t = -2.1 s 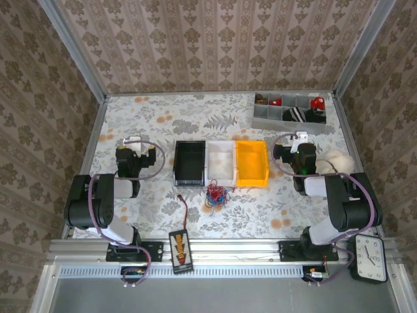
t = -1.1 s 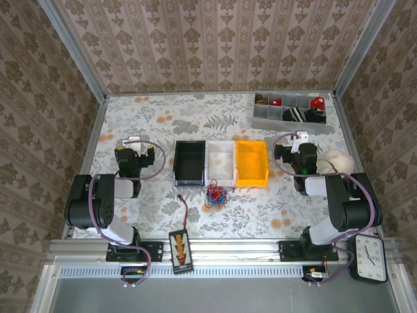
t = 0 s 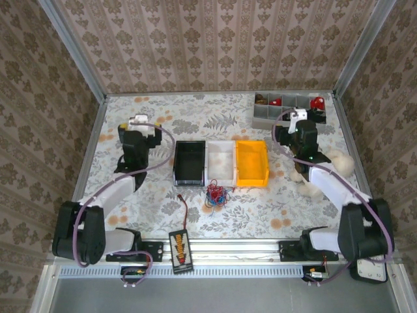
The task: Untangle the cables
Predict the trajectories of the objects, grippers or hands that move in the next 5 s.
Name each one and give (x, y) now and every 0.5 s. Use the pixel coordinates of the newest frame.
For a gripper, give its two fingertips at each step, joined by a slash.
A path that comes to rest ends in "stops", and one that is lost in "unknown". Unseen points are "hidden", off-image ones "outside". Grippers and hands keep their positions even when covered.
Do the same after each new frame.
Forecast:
black bin: (190, 163) (190, 163) (190, 163) (190, 163) (190, 163) (190, 160) (193, 151) (193, 144) stops
white bin: (221, 163) (221, 163) (221, 163) (221, 163) (221, 163) (222, 161) (224, 152) (223, 144) stops
yellow bin: (252, 163) (252, 163) (252, 163) (252, 163) (252, 163) (253, 161) (254, 152) (253, 143) stops
blue cable: (217, 199) (217, 199) (217, 199) (217, 199) (217, 199) (217, 199) (217, 199) (217, 199) (216, 199) (218, 198) (225, 194)
robot's left gripper: (128, 125)/(153, 125) (163, 125)/(187, 126) (158, 135)/(180, 134) (170, 146)/(190, 147) (173, 154)/(182, 155) (176, 154)/(179, 154) (180, 145)/(182, 145) (170, 132)/(185, 132) (170, 133)/(190, 133) (177, 145)/(197, 148) (205, 166)/(220, 176)
robot's right gripper: (277, 126)/(295, 125) (250, 145)/(268, 142) (246, 148)/(264, 147) (229, 163)/(246, 157) (238, 157)/(256, 153) (265, 154)/(284, 158) (273, 157)/(291, 164) (244, 167)/(261, 166) (222, 191)/(230, 184) (224, 192)/(224, 192) (229, 181)/(229, 181)

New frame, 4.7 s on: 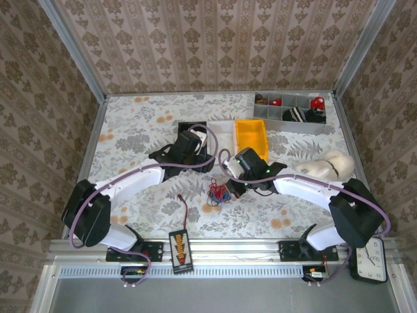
blue cable: (220, 197) (227, 192) (235, 189) (241, 183) (244, 177) (249, 175) (261, 172) (282, 163) (278, 134) (270, 113) (257, 127)
blue cable: (219, 197) (225, 194) (232, 192) (238, 187) (242, 181) (241, 181) (237, 183) (228, 183) (226, 180) stops
red cable: (218, 192) (223, 191) (229, 190) (235, 185) (239, 179) (237, 178) (231, 181) (222, 180) (220, 177) stops
black cable: (217, 196) (223, 195) (230, 194) (236, 189) (239, 182) (239, 182) (235, 182) (226, 182) (224, 179) stops
black cable: (218, 196) (223, 196) (230, 194) (236, 190) (239, 183) (239, 182) (235, 183) (226, 183) (224, 179) stops
cream plush toy: (324, 170) (324, 170) (324, 170) (324, 170) (324, 170) (324, 170) (327, 171) (339, 174) stops
robot's left gripper: (191, 153)/(209, 159) (211, 174)/(224, 184) (221, 174)/(230, 181) (219, 169)/(232, 181) (232, 168)/(243, 179) (237, 175)/(238, 176) (222, 180)/(223, 180) (211, 178)/(211, 178) (206, 177)/(206, 177) (216, 175)/(216, 176) (216, 175)/(217, 175)
robot's right gripper: (228, 186)/(228, 186) (231, 177)/(231, 177) (240, 171)/(240, 171) (247, 164)/(247, 164) (252, 161)/(252, 161) (258, 161)/(258, 161) (303, 159)/(303, 159) (326, 158)/(326, 158) (311, 137)/(311, 137) (288, 99)/(288, 99) (268, 111)/(268, 111)

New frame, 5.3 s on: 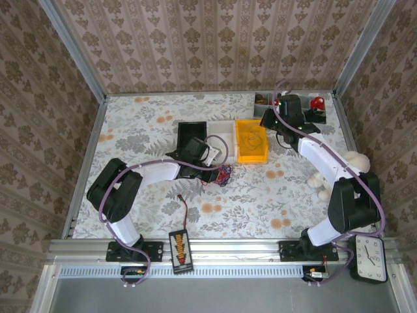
blue cable: (253, 137) (251, 143) stops
robot's right gripper: (266, 115)/(266, 115) (259, 128)/(259, 128) (257, 128)/(270, 131) (238, 165)/(244, 164) (230, 170)/(234, 170) (231, 171)/(234, 171) (241, 171)/(241, 170) (246, 169)/(255, 169) (232, 171)/(237, 170) (227, 170)/(232, 169) (228, 171)/(232, 170)

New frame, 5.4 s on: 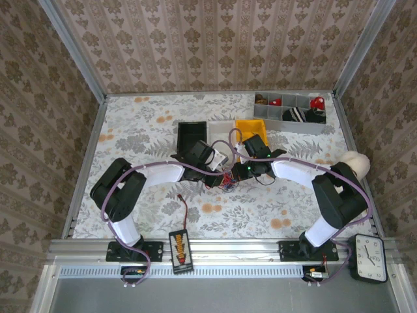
blue cable: (229, 183) (235, 174) (256, 152) (289, 139) (301, 131) (309, 125) (288, 115) (262, 111) (258, 117) (253, 134) (251, 142)
robot's left gripper: (221, 180)/(221, 180) (221, 180)/(221, 180) (219, 179)/(220, 179) (216, 181)/(216, 181) (211, 181)/(211, 181) (207, 180)/(207, 180) (212, 176)/(213, 176) stops
robot's right gripper: (233, 174)/(234, 174) (241, 161)/(241, 161) (280, 128)/(280, 128) (327, 117)/(327, 117) (342, 110)/(342, 110) (349, 104)/(349, 104) (305, 93)/(306, 93) (276, 88)/(276, 88) (264, 97)/(264, 97) (255, 117)/(255, 117) (252, 127)/(264, 128)

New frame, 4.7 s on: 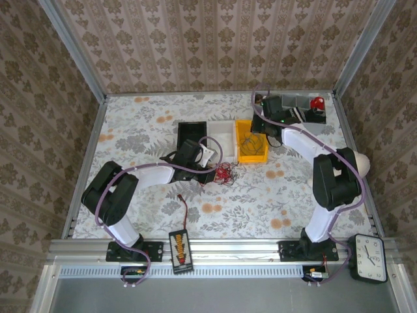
black cable: (227, 175) (227, 175) (228, 175) (229, 176) (234, 165) (241, 152) (249, 144) (257, 136) (262, 121) (258, 84) (257, 68)
robot's left gripper: (214, 175)/(214, 176) (214, 176)/(215, 176) (215, 177)/(215, 177) (216, 179)/(216, 179) (215, 180)/(215, 180) (215, 180)/(215, 180) (213, 180)/(213, 180) (212, 180)/(212, 180) (207, 179)/(214, 183) (205, 180)/(212, 184) (202, 179)/(210, 183)
robot's right gripper: (257, 123)/(257, 123) (256, 126)/(270, 128) (235, 162)/(246, 160) (232, 168)/(240, 168) (235, 162)/(235, 162) (270, 113)/(270, 113) (333, 101)/(333, 101) (328, 98)/(328, 98) (293, 64)/(293, 64) outside outside

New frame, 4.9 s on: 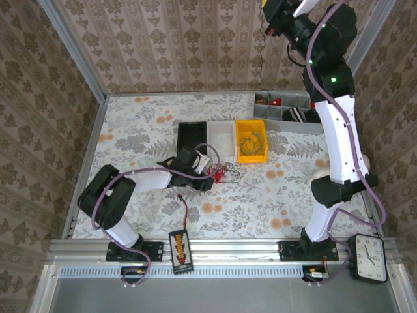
black cable: (264, 64) (227, 83) (221, 120) (225, 140) (225, 146) (223, 147) (223, 149) (222, 150) (222, 146) stops
robot's left gripper: (203, 180)/(211, 183) (201, 172)/(210, 176) (197, 174)/(206, 177) stops
robot's right gripper: outside (244, 17)/(244, 17) (226, 70)/(226, 70) (226, 102)/(226, 102) (217, 123)/(227, 122) (213, 142)/(222, 140) (211, 162)/(217, 161) (215, 167)/(217, 166) (219, 152)/(220, 152) (217, 136)/(225, 135) (240, 165)/(249, 163)

